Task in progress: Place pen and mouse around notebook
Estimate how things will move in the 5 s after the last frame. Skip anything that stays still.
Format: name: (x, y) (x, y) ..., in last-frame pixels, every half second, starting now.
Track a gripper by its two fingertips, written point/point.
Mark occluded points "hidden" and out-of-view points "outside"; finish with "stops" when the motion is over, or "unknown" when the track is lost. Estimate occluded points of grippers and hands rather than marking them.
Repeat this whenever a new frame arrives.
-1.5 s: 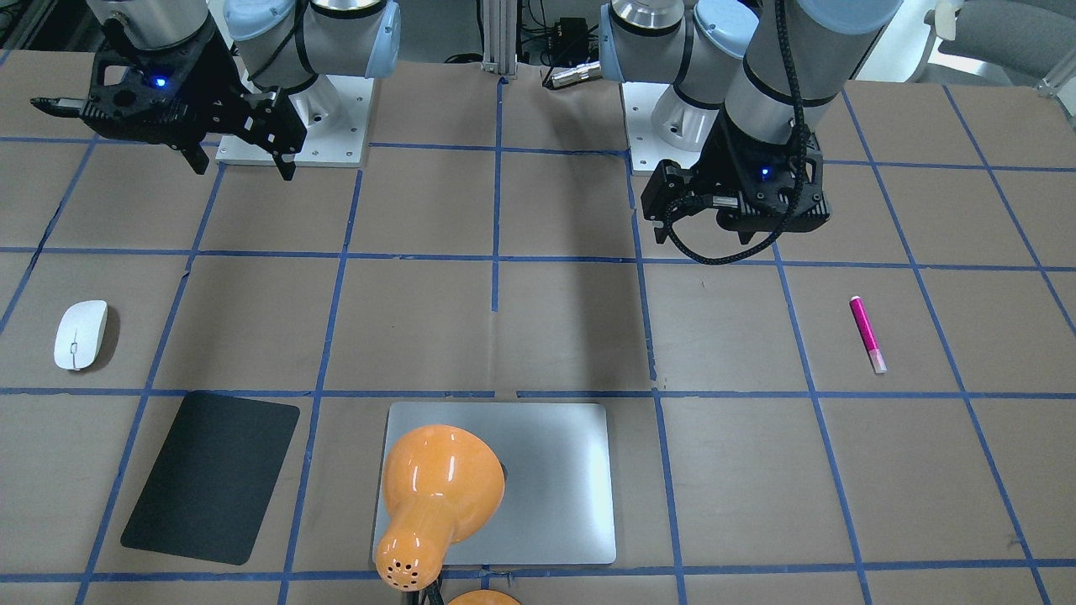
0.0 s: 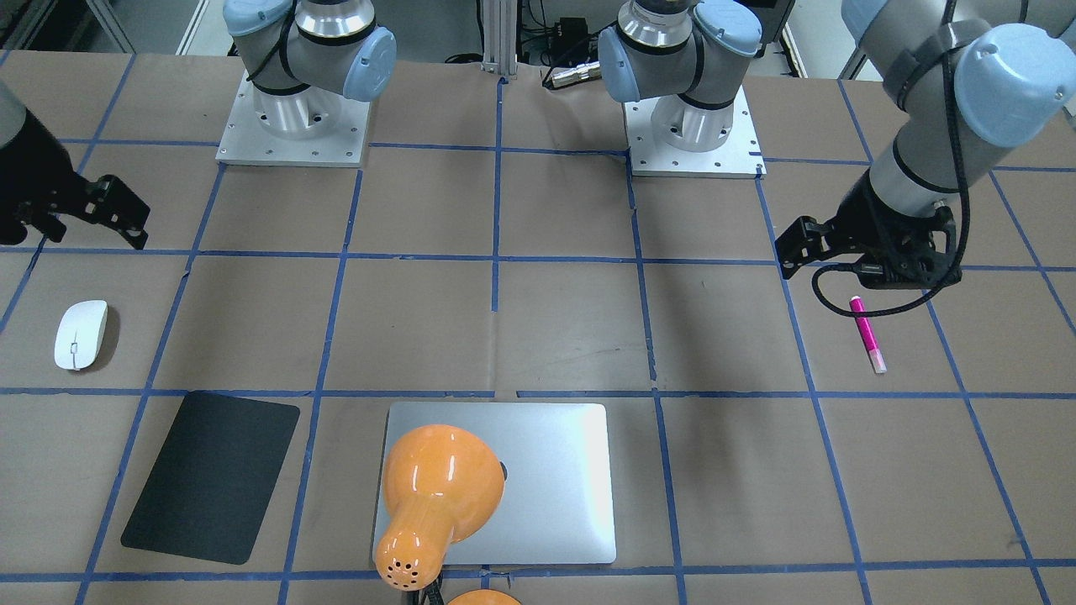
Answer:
pink pen: (868, 334) (868, 334) (868, 334) (868, 333) (868, 329) (869, 326) (825, 325) (750, 326) (676, 328) (611, 324) (547, 320)
white computer mouse: (81, 334) (81, 334) (81, 334) (81, 334) (81, 334) (81, 334) (78, 334) (74, 334) (69, 334) (92, 377) (117, 426)
robot's left gripper: (854, 274)/(787, 274) (889, 309)/(828, 306) (881, 334)/(828, 328) (881, 337)/(839, 336) (861, 340)/(856, 340) (860, 339)/(857, 339) (824, 341)/(824, 341) (757, 350)/(757, 350) (667, 346)/(667, 346) (595, 334)/(595, 334) (527, 331)/(527, 331)
robot's right gripper: (140, 247)/(64, 240) (101, 288)/(28, 287) (99, 303)/(30, 309) (102, 323)/(35, 330) (109, 335)/(45, 342) (110, 339)/(47, 345) (107, 335)/(49, 340) (104, 335)/(55, 339) (97, 335)/(56, 338) (97, 347)/(54, 348) (133, 411)/(88, 409)

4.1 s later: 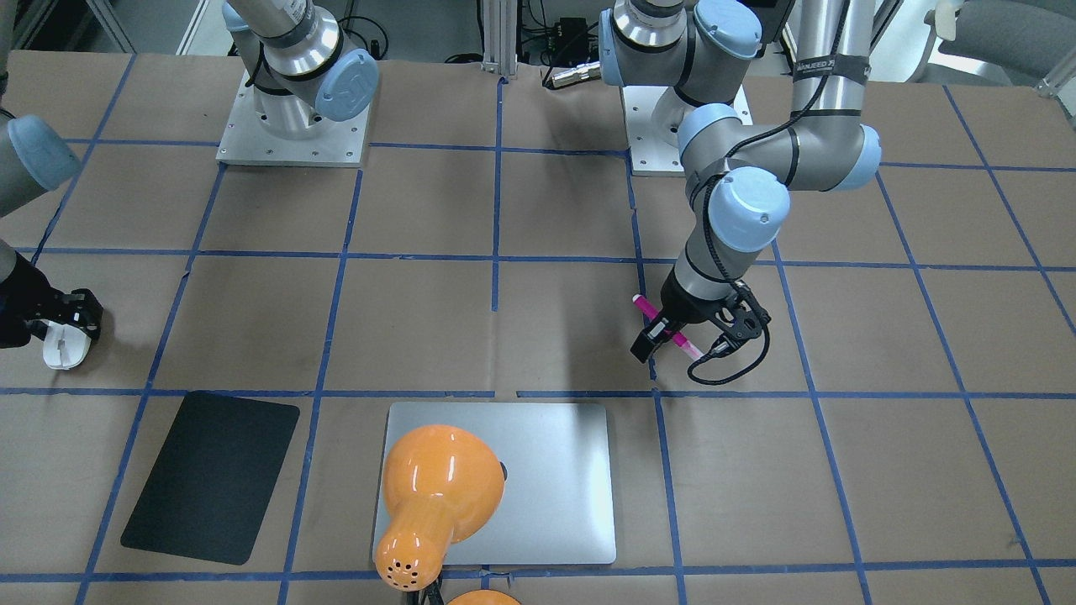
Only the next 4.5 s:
pink pen: (667, 328) (604, 324) (540, 319) (511, 322) (509, 330) stops
white computer mouse: (69, 334) (95, 383) (120, 431) (155, 459) (198, 472) (213, 477) stops
robot's left gripper: (659, 345)/(659, 345) (586, 333)/(586, 333) (522, 331)/(522, 331) (506, 331)/(506, 331) (509, 324)/(501, 348) (524, 313)/(496, 358) (590, 279)/(535, 306) (685, 228)/(623, 235) (747, 195)/(682, 197) (748, 185)/(678, 183)
robot's right gripper: (96, 335)/(55, 338) (100, 352)/(56, 353) (138, 420)/(92, 418) (192, 474)/(148, 468) (236, 479)/(194, 474) (241, 481)/(199, 475) (238, 479)/(172, 471) (222, 391)/(148, 380) (244, 258)/(164, 250) (275, 222)/(195, 213)

